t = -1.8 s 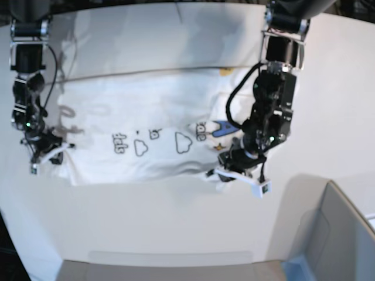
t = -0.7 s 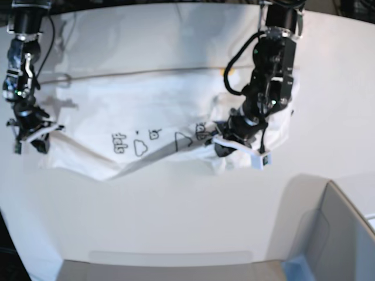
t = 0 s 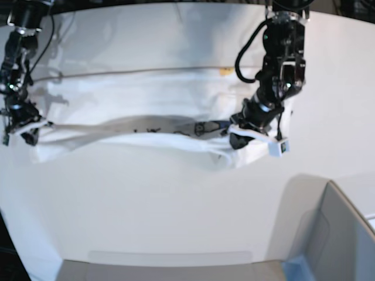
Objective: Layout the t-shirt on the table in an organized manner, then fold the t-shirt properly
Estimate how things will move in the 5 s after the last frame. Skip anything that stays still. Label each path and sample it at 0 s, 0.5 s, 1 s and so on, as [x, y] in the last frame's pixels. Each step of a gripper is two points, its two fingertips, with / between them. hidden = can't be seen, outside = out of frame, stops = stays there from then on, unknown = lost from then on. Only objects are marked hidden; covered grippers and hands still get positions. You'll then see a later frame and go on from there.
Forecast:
white printed t-shirt: [165, 111] [166, 106] [168, 104] [169, 102] stops
robot's left gripper: [224, 145]/[223, 145] [224, 132]/[223, 132] [223, 117]/[222, 118] [222, 112]/[221, 113] [224, 108]/[218, 110] [233, 100]/[225, 103] [240, 140]/[229, 145] [220, 139]/[206, 141] [233, 141]/[218, 144] [225, 146]/[218, 147] [223, 154]/[210, 156]
robot's right gripper: [29, 143]/[28, 143] [32, 129]/[31, 129] [26, 112]/[25, 112] [29, 102]/[28, 102] [32, 93]/[30, 92] [22, 101]/[14, 97] [56, 128]/[46, 126] [84, 118]/[74, 116] [84, 112]/[74, 110] stops

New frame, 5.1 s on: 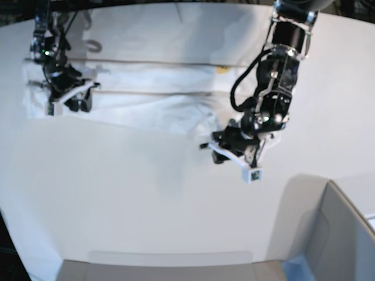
robot's left gripper: [213, 152]/[200, 152] [210, 143]/[196, 140] [218, 136]/[205, 133] [219, 132]/[217, 131] [225, 149]/[224, 149] [226, 145]/[211, 143] [225, 137]/[210, 134] [236, 137]/[222, 133] [230, 139]/[228, 139] [255, 137]/[253, 137] [259, 119]/[258, 119]

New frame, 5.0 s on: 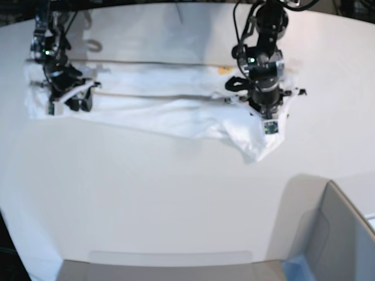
robot's left gripper: [259, 119]/[258, 119] [265, 98]/[263, 98] [247, 83]/[246, 84] [250, 77]/[245, 79] [281, 84]/[265, 92] [274, 115]/[258, 121] [285, 117]/[270, 123] [264, 118]/[249, 121] [270, 110]/[256, 113] [267, 117]/[257, 120] [275, 119]/[273, 120]

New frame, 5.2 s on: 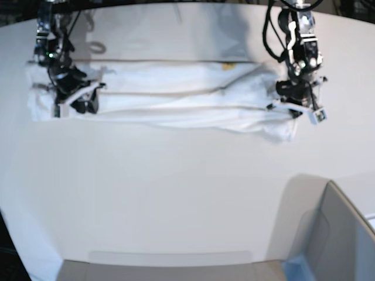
robot's left gripper: [288, 117]/[286, 118] [294, 123]/[288, 126] [278, 137]/[266, 139] [285, 135]/[274, 138] [295, 142]/[284, 147] [290, 117]/[280, 121] [272, 118]/[261, 121] stops
robot's right gripper: [90, 112]/[80, 111] [90, 112]/[80, 111] [90, 112]/[80, 111] [90, 110]/[80, 109] [84, 119]/[73, 118] [21, 98]/[15, 92] [34, 95]/[28, 89] [40, 99]/[34, 94] [41, 100]/[40, 99] [32, 94]/[31, 93] [37, 70]/[36, 69]

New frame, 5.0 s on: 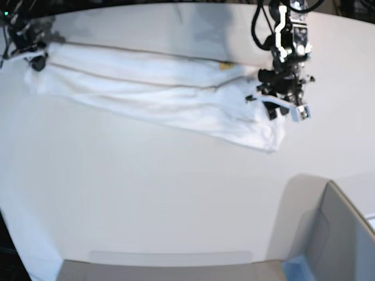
white printed t-shirt: [166, 91] [165, 90] [164, 87] [164, 87] [164, 87] [167, 89] [185, 101] [215, 107] stops
robot's left gripper: [271, 116]/[260, 118] [271, 115]/[260, 118] [271, 116]/[260, 118] [271, 115]/[260, 118] [231, 109]/[219, 108] [207, 107]/[196, 105] [257, 137]/[248, 139] [278, 138]/[270, 141] [273, 132]/[265, 135] [264, 131]/[256, 134] [256, 131]/[247, 133]
robot's right gripper: [37, 70]/[36, 69] [38, 63]/[37, 63] [39, 53]/[38, 52] [41, 52]/[37, 49] [40, 59]/[30, 52] [27, 66]/[18, 58] [25, 74]/[17, 66] [54, 90]/[43, 85] [65, 84]/[56, 81] [86, 88]/[77, 86] [90, 99]/[82, 98]

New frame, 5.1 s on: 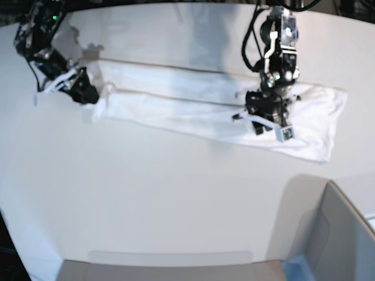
white printed t-shirt: [216, 107] [212, 108] [209, 109] [202, 111] [188, 114] [192, 116] [202, 117] [213, 116] [221, 116] stops
robot's left gripper: [256, 131]/[247, 133] [256, 131]/[247, 133] [255, 125]/[247, 127] [255, 126]/[247, 128] [256, 126]/[248, 128] [254, 118]/[245, 120] [259, 116]/[250, 118] [270, 118]/[262, 120] stops
robot's right gripper: [92, 103]/[83, 102] [97, 102]/[89, 99] [94, 106]/[93, 106] [79, 116]/[77, 116] [59, 131]/[58, 131] [97, 145]/[95, 145] [139, 149]/[137, 150] [162, 154]/[160, 155] [187, 142]/[185, 143] [183, 147]/[182, 148] [213, 129]/[202, 138]

